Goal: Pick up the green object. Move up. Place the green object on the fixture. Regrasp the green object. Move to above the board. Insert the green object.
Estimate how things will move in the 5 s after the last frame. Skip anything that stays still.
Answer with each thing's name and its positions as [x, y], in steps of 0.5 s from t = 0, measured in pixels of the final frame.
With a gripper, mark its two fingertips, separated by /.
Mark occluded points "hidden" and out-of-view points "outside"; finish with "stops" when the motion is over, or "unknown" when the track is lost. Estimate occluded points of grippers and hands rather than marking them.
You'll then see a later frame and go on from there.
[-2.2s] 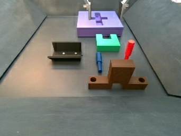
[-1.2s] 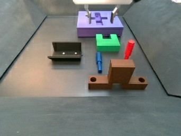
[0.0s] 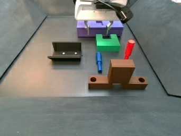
green U-shaped block: [108, 43] [107, 43] [107, 43] [107, 43] [108, 44] [109, 44] [109, 44] [108, 34] [101, 30] [92, 28] [84, 26]
gripper: [88, 33]/[105, 34] [87, 36]/[104, 36] [89, 39]/[105, 39] [93, 39]/[101, 39] [95, 40]/[102, 40] [95, 40]/[103, 40] [96, 40]/[103, 40] [95, 31]/[103, 31] [84, 21]/[92, 21] [75, 17]/[84, 18] [70, 17]/[78, 17]

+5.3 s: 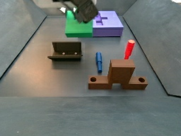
green U-shaped block: [79, 25] [74, 30] [69, 37] [68, 43] [66, 45] stops
gripper: [66, 17]/[75, 17] [61, 18]/[70, 18] [56, 25]/[65, 26] [56, 32]/[65, 33] [54, 34]/[63, 35] [47, 30]/[67, 32] [44, 20]/[65, 23] [41, 21]/[62, 24] [39, 22]/[61, 24] [41, 21]/[63, 24] [44, 26]/[66, 28]

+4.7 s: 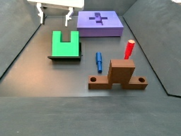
gripper: [43, 23]/[65, 26] [44, 26]/[66, 28] [47, 34]/[68, 35] [50, 39]/[70, 37] [50, 41]/[70, 39] [48, 40]/[68, 39] [46, 43]/[66, 41] [46, 44]/[66, 43] [46, 43]/[66, 42] [52, 42]/[61, 42] [51, 43]/[60, 42]

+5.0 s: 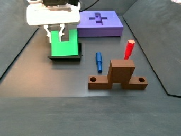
green U-shaped block: [64, 44] [63, 37] [61, 30] [57, 6] hidden hidden hidden hidden hidden [99, 1] [98, 3]
gripper: [51, 43]/[60, 42] [52, 42]/[61, 41] [48, 34]/[58, 34] outside outside outside outside outside outside outside outside

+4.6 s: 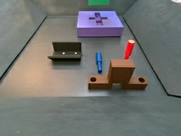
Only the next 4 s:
green U-shaped block: [99, 1] [98, 3] [97, 5] [97, 7] [100, 9] [100, 9] [100, 9] [100, 10] [100, 11]
gripper: outside outside [85, 1]/[92, 1] [86, 4]/[93, 5] [89, 5]/[96, 6] [88, 5]/[95, 6] [89, 6]/[96, 6] [89, 7]/[96, 7] [89, 10]/[95, 10]

